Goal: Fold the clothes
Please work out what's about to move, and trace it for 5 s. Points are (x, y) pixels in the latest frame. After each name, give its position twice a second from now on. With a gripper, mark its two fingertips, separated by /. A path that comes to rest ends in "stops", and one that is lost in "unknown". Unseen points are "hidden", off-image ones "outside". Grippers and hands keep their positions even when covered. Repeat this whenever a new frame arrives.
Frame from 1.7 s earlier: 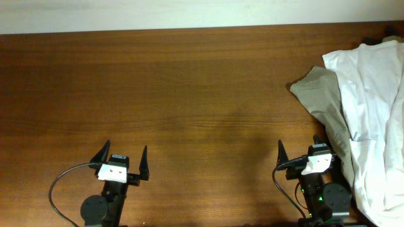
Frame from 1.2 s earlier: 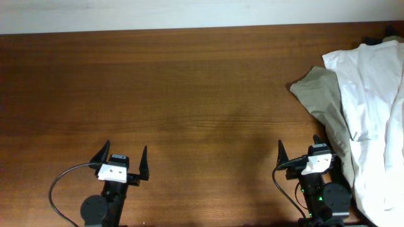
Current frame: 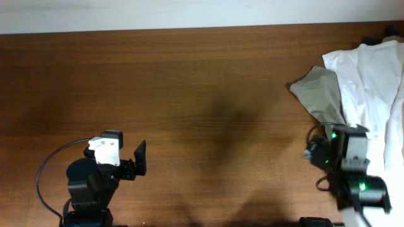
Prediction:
white printed T-shirt: (377, 123) (377, 123) (377, 120) (359, 113) (277, 108) (244, 110) (210, 112) (178, 115) (155, 121) (146, 119) (153, 114)
robot's left gripper: (110, 140)/(143, 143) (113, 140)/(146, 144) (113, 140)/(146, 144) (113, 140)/(146, 144) (121, 141)/(152, 145) (187, 154)/(208, 149) (115, 105)/(115, 105) (165, 160)/(188, 147) (113, 168)/(113, 168) (138, 176)/(156, 164) (146, 171)/(146, 171)
robot's right gripper: (313, 141)/(346, 157) (349, 165)/(365, 188) (351, 162)/(367, 185) (333, 95)/(333, 95) (241, 99)/(274, 95) (295, 107)/(332, 114) (299, 111)/(337, 117) (297, 115)/(334, 121) (294, 117)/(331, 122) (262, 112)/(291, 116) (265, 112)/(265, 112)

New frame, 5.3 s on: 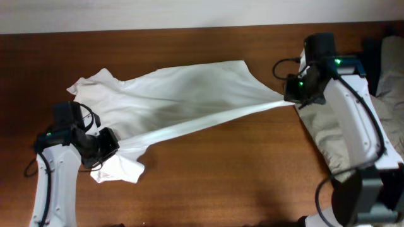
white printed T-shirt: (163, 108) (211, 140) (183, 78) (201, 101) (207, 110) (205, 107) (202, 102) (199, 98) (199, 98) (197, 101) (197, 105)
robot's left gripper: (116, 150)/(116, 150) (73, 116)/(73, 116) (60, 22)/(60, 22) (159, 165)/(169, 164) (119, 120)/(135, 112) (96, 115)/(120, 102) (113, 130)/(113, 130) (134, 155)/(154, 146) (143, 159)/(143, 159) (117, 147)/(117, 147) (109, 105)/(109, 105)
robot's right gripper: (294, 97)/(294, 97) (336, 89)/(336, 90) (324, 35)/(324, 35) (321, 129)/(321, 129) (320, 127)/(321, 127) (319, 127)/(319, 127) (313, 123)/(313, 123) (306, 122)/(307, 122) (306, 122)/(307, 122) (316, 124)/(317, 124) (302, 103)/(302, 103)

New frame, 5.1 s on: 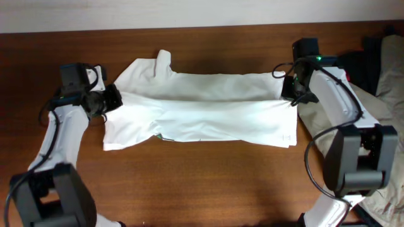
white printed T-shirt: (197, 106) (197, 106) (199, 109) (171, 125) (169, 125) (169, 125) (173, 128) (186, 142) (186, 146) stops
robot's left gripper: (118, 98)/(119, 98) (97, 122)/(124, 110) (119, 145)/(119, 145) (73, 106)/(102, 94) (94, 82)/(117, 78) (101, 84)/(101, 84) (103, 95)/(103, 95) (95, 129)/(95, 129) (94, 143)/(103, 138) (109, 130)/(120, 125) (108, 130)/(120, 125)
robot's right gripper: (295, 98)/(297, 98) (292, 102)/(314, 107) (301, 113)/(324, 118) (269, 92)/(296, 93) (269, 94)/(296, 95) (251, 73)/(273, 74) (255, 83)/(255, 83) (291, 123)/(292, 123) (289, 139)/(306, 140) (278, 145)/(288, 146) (278, 143)/(293, 146)

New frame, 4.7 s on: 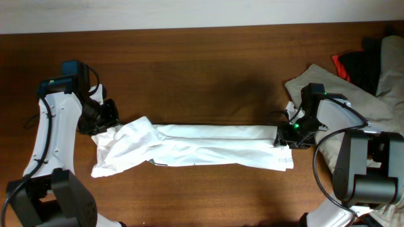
white printed T-shirt: (186, 146) (186, 147) (198, 143) (188, 141) (180, 142) (177, 145) (176, 147) (175, 150) (163, 144) (150, 139) (162, 144)
robot's left gripper: (108, 130)/(120, 125) (108, 130)/(121, 125) (108, 131)/(121, 125) (108, 131)/(121, 126) (108, 132)/(121, 126) (107, 134)/(123, 127) (107, 134)/(123, 127) (102, 142)/(129, 132) (131, 153)/(132, 153) (113, 120)/(113, 120) (174, 136)/(176, 136)
robot's right gripper: (275, 146)/(287, 147) (279, 141)/(296, 144) (275, 146)/(279, 146) (257, 121)/(257, 121) (207, 131)/(218, 127) (200, 129)/(218, 123) (213, 145)/(214, 144) (220, 136)/(248, 127) (252, 129)/(283, 129) (269, 125)/(301, 126) (269, 125)/(301, 126)

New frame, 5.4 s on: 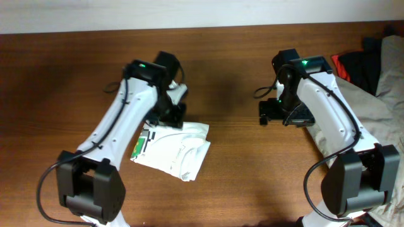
white printed T-shirt: (172, 148) (180, 148) (191, 148) (193, 146) (193, 146) (126, 119) (57, 107) (54, 110) stops
robot's left gripper: (168, 126)/(181, 129) (149, 128)/(165, 129) (144, 146)/(159, 146) (168, 103)/(190, 105) (195, 129)/(203, 129) (114, 87)/(115, 87) (20, 107)/(36, 84) (90, 66)/(115, 56) (139, 92)/(170, 94) (106, 100)/(143, 99) (55, 86)/(81, 79)
robot's right gripper: (263, 125)/(294, 126) (189, 159)/(213, 151) (222, 133)/(237, 129) (242, 104)/(274, 95) (244, 109)/(278, 101) (245, 110)/(278, 102) (245, 110)/(279, 102) (251, 95)/(284, 94) (292, 111)/(325, 118) (296, 134)/(331, 140) (294, 136)/(328, 142)

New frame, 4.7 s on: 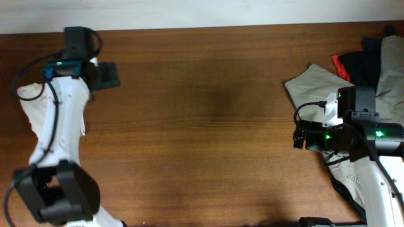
white printed T-shirt: (54, 110) (54, 110) (54, 110) (54, 110) (56, 110) (62, 110) stops
robot's left gripper: (76, 85)/(109, 77) (64, 88)/(76, 85) (57, 90)/(81, 84) (66, 92)/(76, 89) (70, 83)/(70, 83) (63, 87)/(92, 79) (33, 109)/(33, 109) (28, 130)/(46, 117) (50, 107)/(73, 92) (96, 134)/(126, 125) (86, 145)/(125, 142)
robot's right gripper: (295, 135)/(328, 142) (294, 136)/(328, 142) (294, 136)/(328, 142) (294, 136)/(328, 142) (296, 135)/(330, 141) (296, 135)/(331, 141) (296, 135)/(330, 141) (296, 136)/(331, 142) (296, 134)/(331, 140) (294, 129)/(328, 137) (315, 144)/(354, 152)

